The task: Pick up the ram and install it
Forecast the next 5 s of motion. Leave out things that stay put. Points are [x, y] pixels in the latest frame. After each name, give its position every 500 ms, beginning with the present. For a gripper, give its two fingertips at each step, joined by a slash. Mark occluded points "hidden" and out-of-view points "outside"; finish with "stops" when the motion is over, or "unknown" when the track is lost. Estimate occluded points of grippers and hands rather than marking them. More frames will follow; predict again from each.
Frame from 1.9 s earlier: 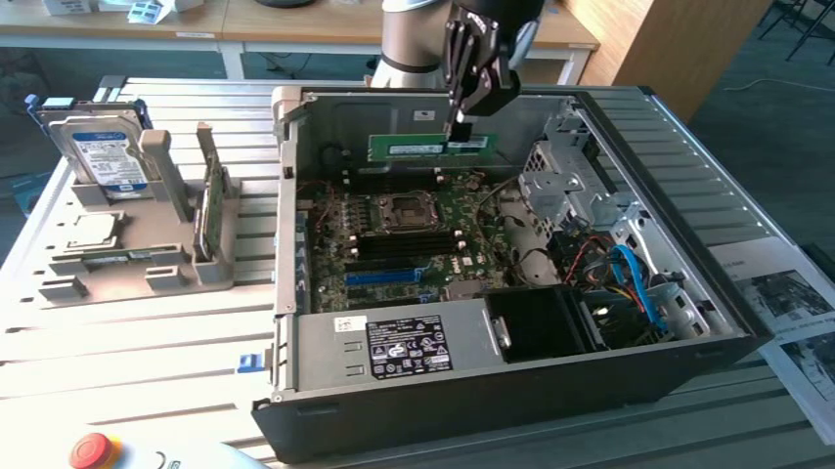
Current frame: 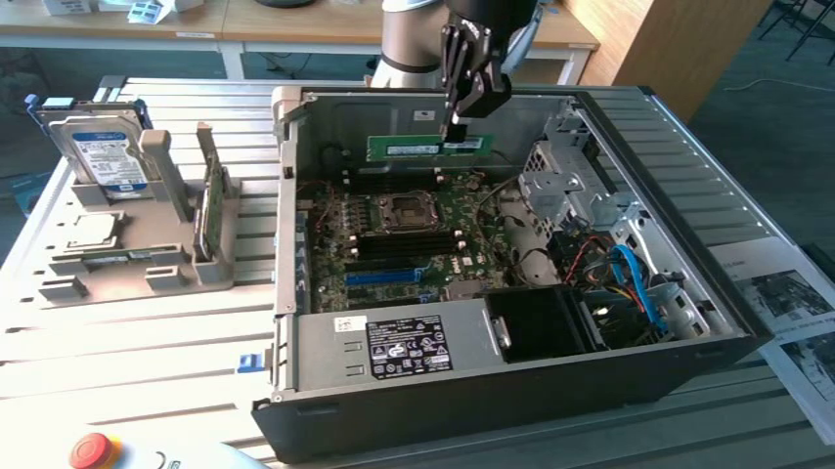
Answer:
green RAM stick: [429, 149] [428, 151] [428, 151] [428, 151] [427, 155] [427, 159] [426, 164] [425, 169] [424, 173] [424, 177] [424, 182]
gripper: [450, 139]/[450, 140] [449, 142]/[449, 143] [449, 142]/[449, 143] [449, 143]/[449, 144] [448, 146]/[449, 147] [447, 151]/[448, 152] [446, 156]/[447, 157] [445, 161]/[446, 162] [444, 165]/[445, 166] [443, 170]/[444, 171] [442, 174]/[443, 175]

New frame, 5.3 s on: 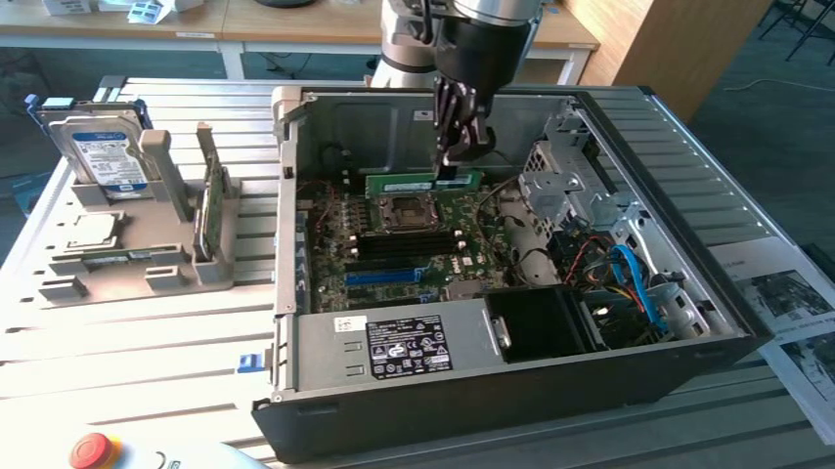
green RAM stick: [423, 184] [422, 187] [421, 191] [421, 195] [420, 200] [420, 204] [419, 207] [419, 210] [417, 214] [417, 217] [417, 221]
gripper: [442, 177]/[442, 178] [441, 181]/[441, 182] [440, 185]/[440, 186] [439, 189]/[440, 190] [438, 194]/[439, 195] [437, 198]/[438, 199] [436, 202]/[437, 203] [436, 206]/[436, 207] [435, 209]/[435, 210] [434, 213]/[435, 214] [434, 216]/[434, 217]

